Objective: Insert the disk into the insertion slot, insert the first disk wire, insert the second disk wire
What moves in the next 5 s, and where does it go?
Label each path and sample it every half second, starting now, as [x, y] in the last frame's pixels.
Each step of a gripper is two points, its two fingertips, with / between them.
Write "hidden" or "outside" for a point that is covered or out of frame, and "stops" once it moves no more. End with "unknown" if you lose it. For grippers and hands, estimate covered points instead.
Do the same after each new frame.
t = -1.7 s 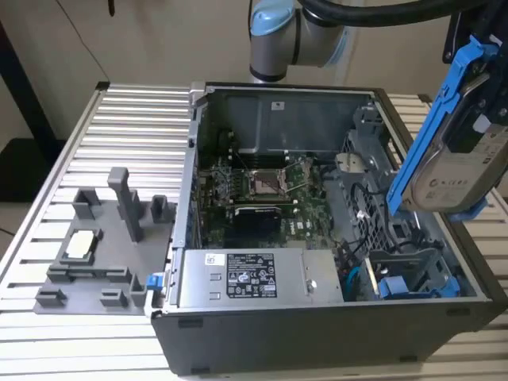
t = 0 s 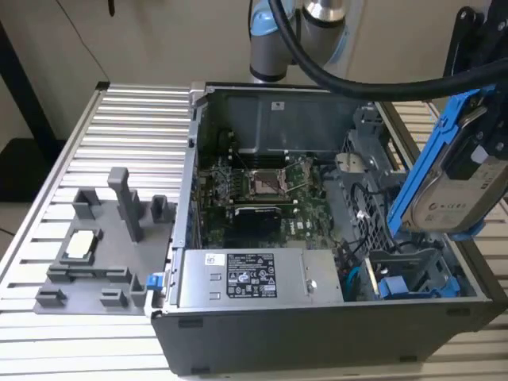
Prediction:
hard disk in blue caddy: [474, 162] [471, 173] [468, 178] [468, 180] [464, 186] [460, 192] [456, 198] [452, 203] [449, 209] [446, 214] [443, 217]
gripper: [431, 166]/[440, 180] [428, 174]/[437, 188] [425, 179]/[433, 193] [425, 179]/[434, 194] [425, 181]/[433, 195] [421, 186]/[429, 201] [417, 192]/[425, 207] [413, 198]/[420, 212] [410, 203]/[417, 217] [408, 206]/[415, 220] [408, 208]/[415, 222]

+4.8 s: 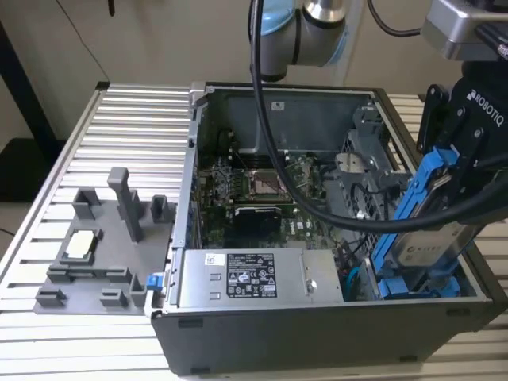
hard disk in blue caddy: [444, 217] [442, 219] [440, 222] [437, 227] [433, 233] [430, 237] [428, 240] [427, 241] [426, 243] [425, 244] [419, 253]
gripper: [408, 207]/[415, 221] [407, 208]/[414, 222] [406, 209]/[413, 224] [403, 214]/[410, 228] [400, 219]/[406, 233] [397, 223]/[403, 237] [397, 223]/[403, 237] [396, 218]/[406, 241] [395, 215]/[404, 237] [396, 219]/[402, 233] [396, 220]/[402, 234]

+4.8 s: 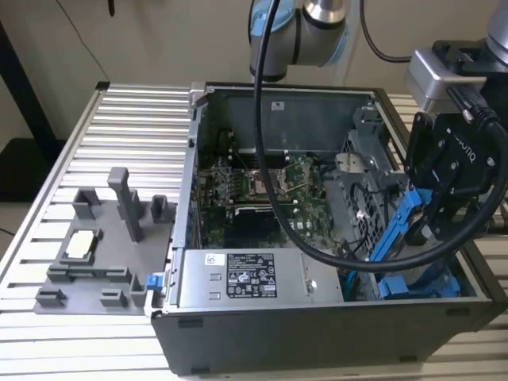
hard disk in blue caddy: [425, 245] [410, 266] [395, 286] stops
gripper: [396, 220]/[402, 234] [395, 218]/[402, 235] [396, 215]/[404, 234] [398, 209]/[407, 228] [401, 204]/[410, 223] [409, 203]/[418, 221] [415, 201]/[424, 220] [417, 201]/[427, 220] [421, 200]/[431, 219] [423, 198]/[434, 217] [424, 196]/[435, 215]

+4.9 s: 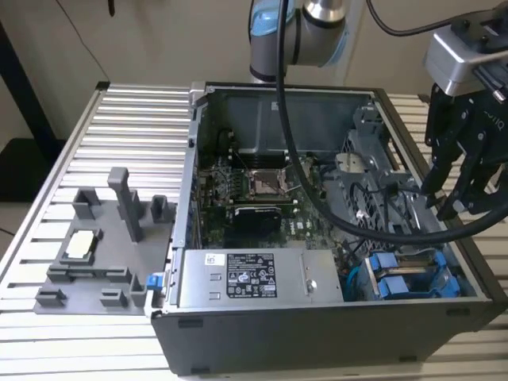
gripper: [424, 197]/[435, 215] [425, 196]/[436, 214] [424, 196]/[435, 214] [425, 196]/[437, 214] [425, 195]/[437, 213] [424, 194]/[436, 212] [423, 194]/[435, 212] [423, 194]/[434, 211] [426, 200]/[430, 206] stops

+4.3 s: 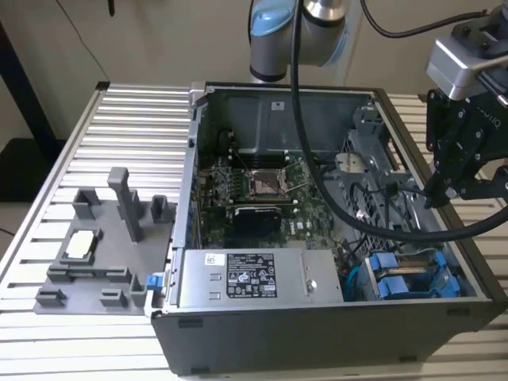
gripper: [426, 200]/[430, 206] [424, 201]/[428, 206] [423, 203]/[426, 208] [422, 205]/[425, 211] [420, 208]/[423, 213] [419, 211]/[422, 216] [418, 215]/[421, 220] [418, 219]/[420, 224] [417, 223]/[420, 228] [417, 227]/[420, 232] [416, 230]/[419, 235]

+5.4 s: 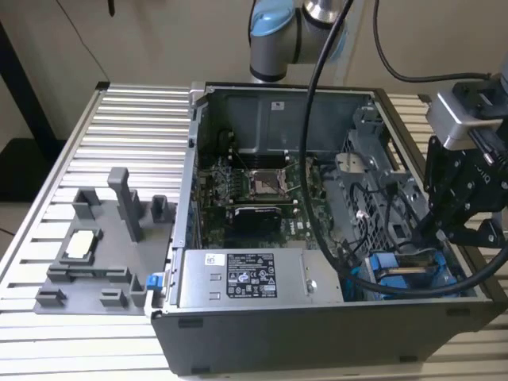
gripper: [418, 233]/[420, 238] [418, 237]/[421, 242] [418, 239]/[420, 245] [417, 241]/[419, 246] [417, 242]/[420, 248] [416, 243]/[419, 249] [416, 243]/[418, 249] [415, 244]/[418, 249] [414, 246]/[416, 251] [413, 246]/[415, 252] [415, 241]/[419, 251]

